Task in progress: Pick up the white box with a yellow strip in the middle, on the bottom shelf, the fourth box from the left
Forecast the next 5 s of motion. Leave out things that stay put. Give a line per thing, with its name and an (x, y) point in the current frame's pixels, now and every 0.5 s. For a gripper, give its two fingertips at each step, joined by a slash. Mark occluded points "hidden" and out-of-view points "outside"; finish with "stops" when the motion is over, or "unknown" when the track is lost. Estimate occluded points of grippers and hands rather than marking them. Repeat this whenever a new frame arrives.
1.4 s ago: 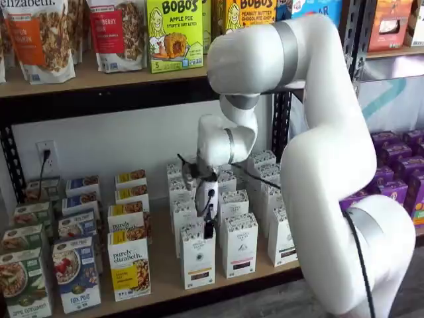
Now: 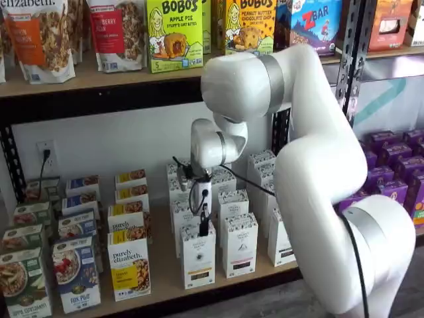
white box with yellow strip: (198, 256) (198, 256) (198, 256) (198, 256) (198, 256) (198, 256) (198, 256) (199, 257) (201, 259) (203, 262) (205, 263)
gripper: (203, 232)/(197, 214) (205, 236)/(199, 218) (205, 240)/(199, 222) (206, 244)/(200, 226) (205, 245)/(199, 227) (205, 245)/(200, 231) (204, 246)/(200, 233) (204, 246)/(201, 236) (206, 246)/(203, 236) (208, 249)/(205, 239) (211, 248)/(207, 238)

